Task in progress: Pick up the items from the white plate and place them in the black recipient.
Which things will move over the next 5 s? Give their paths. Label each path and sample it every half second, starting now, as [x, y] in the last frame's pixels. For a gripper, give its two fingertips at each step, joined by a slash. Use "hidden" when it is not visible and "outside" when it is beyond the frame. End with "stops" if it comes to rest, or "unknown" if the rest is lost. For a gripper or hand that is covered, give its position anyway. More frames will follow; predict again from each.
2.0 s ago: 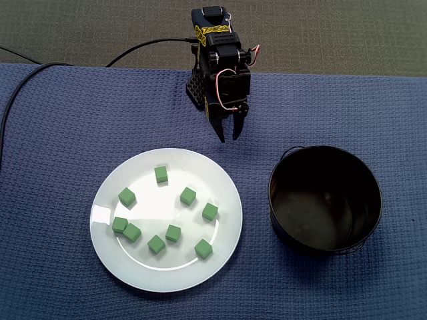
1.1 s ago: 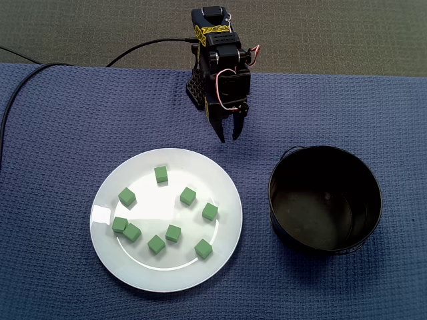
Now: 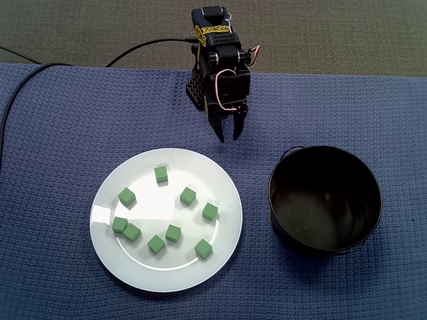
green cube: [161, 174] [161, 174] [161, 174] [161, 174] [161, 174] [161, 174] [160, 174] [175, 173] [258, 182] [312, 206] [323, 211]
gripper: [220, 139]/[221, 139] [220, 139]/[221, 139] [218, 142]/[219, 143] [189, 137]/[191, 141] [165, 141]/[163, 158] [158, 160]/[157, 179] [161, 168]/[161, 172] [156, 163]/[155, 165] [277, 187]/[279, 188] [311, 202]/[329, 214] [205, 166]/[192, 202]

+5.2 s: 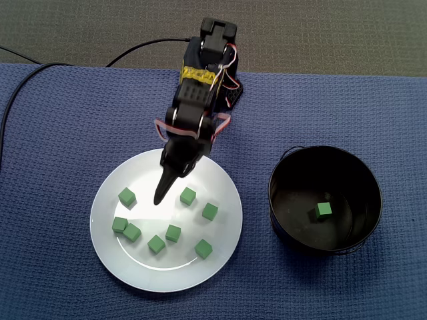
green cube: [188, 196] [188, 196] [188, 196] [181, 184] [243, 192] [306, 210] [304, 217] stops
green cube: [210, 211] [210, 211] [210, 211] [210, 211] [210, 211] [210, 211] [210, 211] [210, 211] [210, 211] [205, 202] [199, 190]
gripper: [192, 164]/[162, 195] [199, 175]/[171, 206] [199, 181]/[191, 192] [193, 179]/[192, 181] [235, 176]/[236, 177] [306, 204]/[310, 205] [240, 169]/[272, 187] [198, 191]/[225, 209] [194, 201]/[218, 215] [194, 210]/[199, 213] [192, 210]/[193, 211]

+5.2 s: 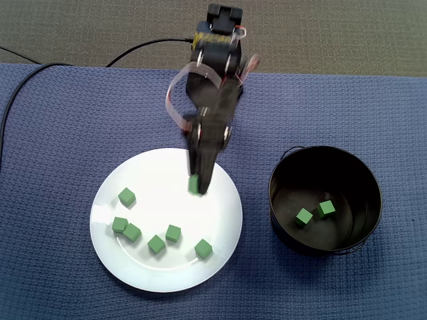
green cube: [197, 185] [347, 205] [330, 225] [332, 230] [334, 233] stops
green cube: [204, 249] [204, 249] [204, 249] [204, 249] [204, 249] [204, 249] [204, 248] [200, 235] [284, 198] [340, 195] [338, 209]
gripper: [192, 191]/[193, 192] [343, 205]/[344, 206] [324, 201]/[336, 215] [209, 212]/[185, 235] [198, 227]/[169, 245] [209, 235]/[187, 253] [210, 241]/[206, 244] [213, 239]/[211, 240] [285, 181]/[286, 181] [329, 200]/[332, 199] [255, 177]/[303, 186]

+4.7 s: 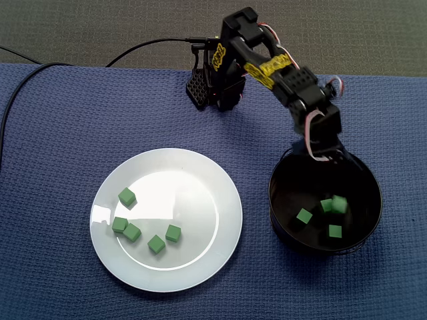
green cube: [339, 205] [338, 211] [337, 217] stops
green cube: [173, 233] [173, 233] [173, 233] [172, 233] [171, 233] [169, 233] [220, 228] [270, 223] [321, 218] [319, 223] [318, 225]
gripper: [323, 197]/[350, 195] [204, 182]/[243, 203] [168, 208]/[206, 225] [148, 225]/[182, 240] [156, 234]/[174, 241] [161, 238]/[164, 239] [188, 204]/[190, 205] [322, 192]/[324, 194] [309, 184]/[334, 209] [178, 200]/[196, 230] [151, 227]/[171, 258]

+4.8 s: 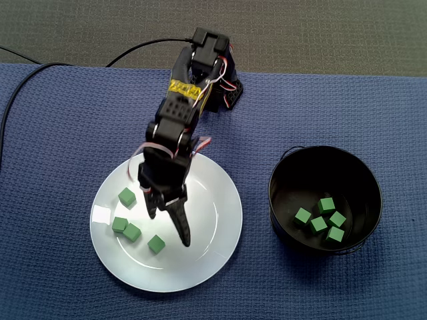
green cube: [156, 244] [156, 244] [156, 244] [153, 240] [182, 220] [304, 180] [323, 201] [313, 204] [308, 206] stops
gripper: [152, 218]/[171, 250] [149, 233]/[167, 259] [140, 236]/[156, 258] [139, 240]/[143, 245] [151, 227]/[151, 228] [322, 177]/[323, 178] [313, 191]/[330, 205] [177, 155]/[203, 185] [99, 169]/[116, 197] [106, 187]/[116, 202] [117, 190]/[121, 195]

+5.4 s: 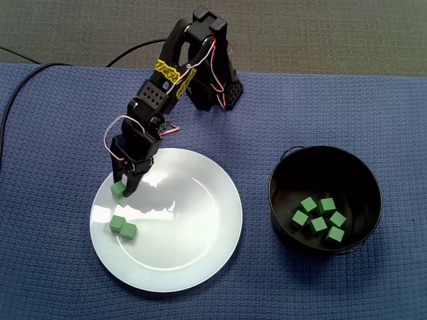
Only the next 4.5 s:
green cube: [119, 190] [226, 204] [313, 217] [306, 227] [300, 235] stops
green cube: [117, 223] [117, 223] [117, 223] [117, 223] [117, 223] [118, 223] [118, 223] [182, 208] [261, 189] [340, 170]
gripper: [115, 189]/[116, 190] [186, 151]/[186, 152] [313, 210]/[314, 213] [232, 193]/[230, 226] [110, 192]/[76, 214] [121, 204]/[102, 228] [123, 211]/[115, 221] [123, 213]/[122, 215] [138, 175]/[138, 176] [329, 175]/[332, 174]

